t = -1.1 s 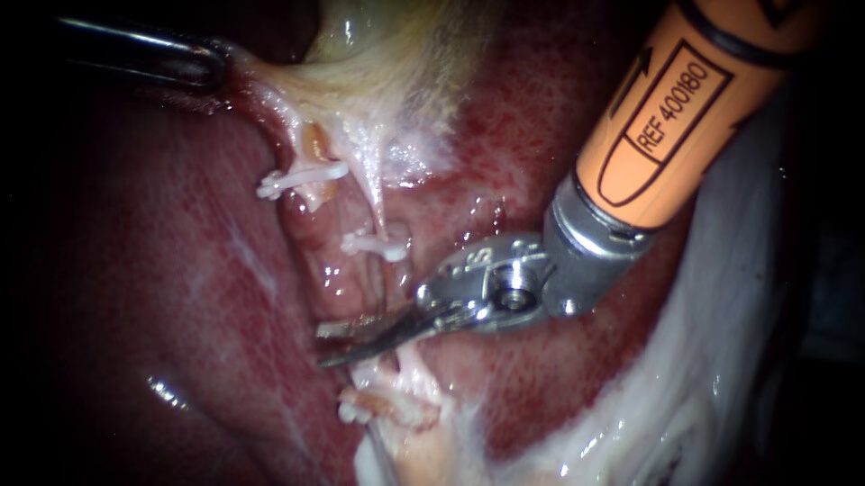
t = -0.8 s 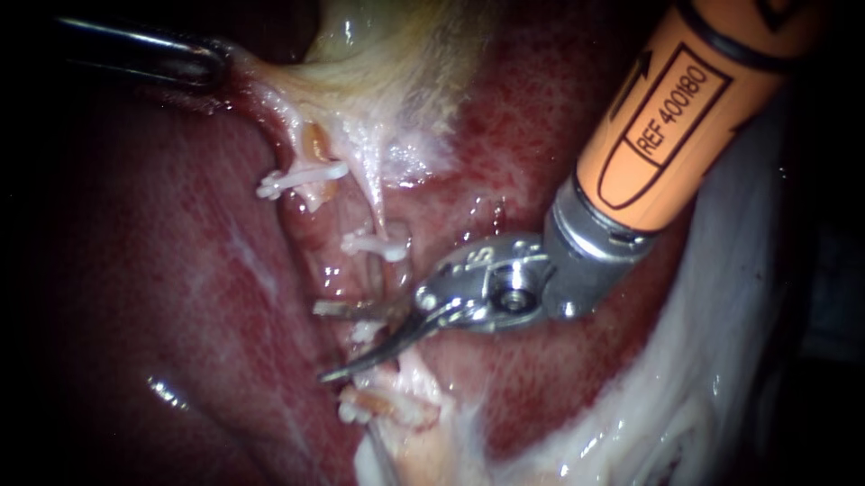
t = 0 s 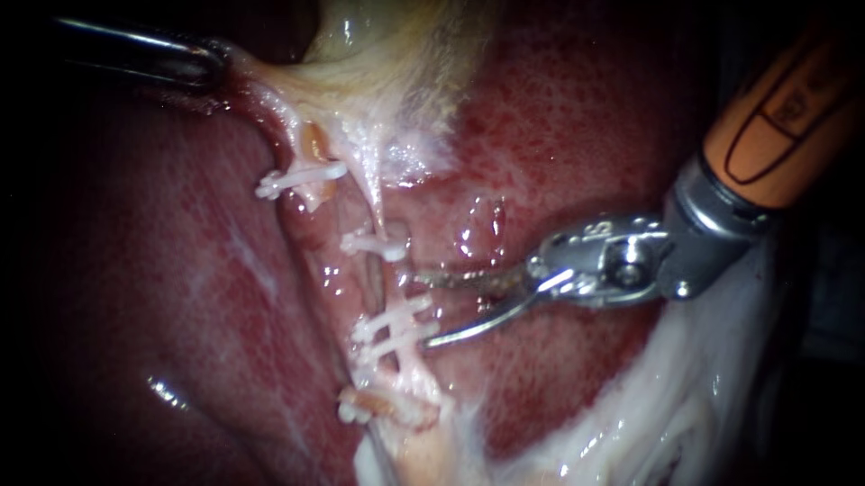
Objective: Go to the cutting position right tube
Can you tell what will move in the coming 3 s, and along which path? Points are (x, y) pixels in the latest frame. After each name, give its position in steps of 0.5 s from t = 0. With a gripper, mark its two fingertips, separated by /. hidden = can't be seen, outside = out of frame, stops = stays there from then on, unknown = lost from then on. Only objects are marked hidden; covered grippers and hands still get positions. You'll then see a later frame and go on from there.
thin tube with white clips: (392, 281) (392, 281) (392, 281) (383, 284) (373, 288) stops
right gripper: (415, 277)/(424, 343) (434, 254)/(438, 315) (399, 267)/(408, 324) (352, 277)/(365, 333) (305, 286)/(322, 342) (274, 290)/(292, 346) (265, 287)/(282, 345)

